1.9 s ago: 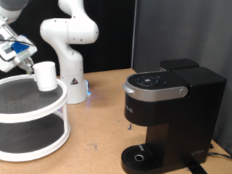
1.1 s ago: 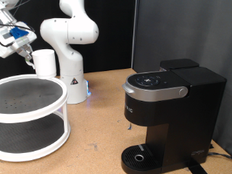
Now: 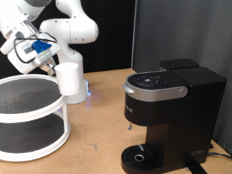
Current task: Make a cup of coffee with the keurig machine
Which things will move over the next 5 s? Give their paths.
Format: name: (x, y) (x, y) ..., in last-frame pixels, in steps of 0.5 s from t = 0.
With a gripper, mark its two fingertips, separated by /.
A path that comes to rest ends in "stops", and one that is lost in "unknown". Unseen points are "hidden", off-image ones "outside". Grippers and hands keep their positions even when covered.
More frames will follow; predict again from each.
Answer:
white mug: (67, 79) (76, 83) (82, 86) (86, 96) (94, 111) (101, 123) (108, 130) (117, 133) (127, 135) (134, 137) (138, 141)
robot gripper: (52, 73)/(54, 69) (61, 77)/(63, 73) (67, 81)/(69, 77) (72, 90)/(74, 87) (81, 105)/(83, 102) (88, 118)/(90, 114) (96, 124)/(97, 121) (105, 128)/(107, 124) (114, 130)/(116, 126) (121, 132)/(123, 128) (125, 135)/(127, 132)

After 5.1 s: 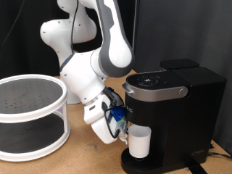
robot gripper: (125, 136)/(127, 133) (123, 140)/(126, 133) (118, 141)/(122, 126) (107, 131)/(112, 115) (100, 125)/(105, 109) (94, 111)/(99, 96) (91, 102)/(96, 88) (94, 91)/(98, 78) (98, 74)/(100, 62) (98, 62)/(101, 51) (102, 51)/(104, 41)

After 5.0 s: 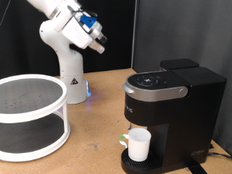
robot gripper: (102, 51)/(104, 41) (111, 43)/(111, 35) (117, 39)/(114, 31) (132, 29)/(125, 21) (142, 31)/(133, 22) (152, 33)/(140, 23) (160, 34)/(145, 24) (166, 37)/(150, 25) (166, 42)/(150, 30) (165, 57)/(149, 44) (159, 64)/(149, 54)

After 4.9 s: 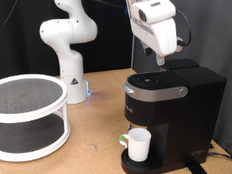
robot gripper: (161, 63)/(149, 53) (154, 67)/(147, 61) (147, 71)/(144, 69) (144, 76)/(142, 74) (144, 79)/(142, 77) (144, 81)/(142, 79) (144, 82)/(142, 80) (145, 83)/(143, 81) (146, 83)/(145, 81) stops

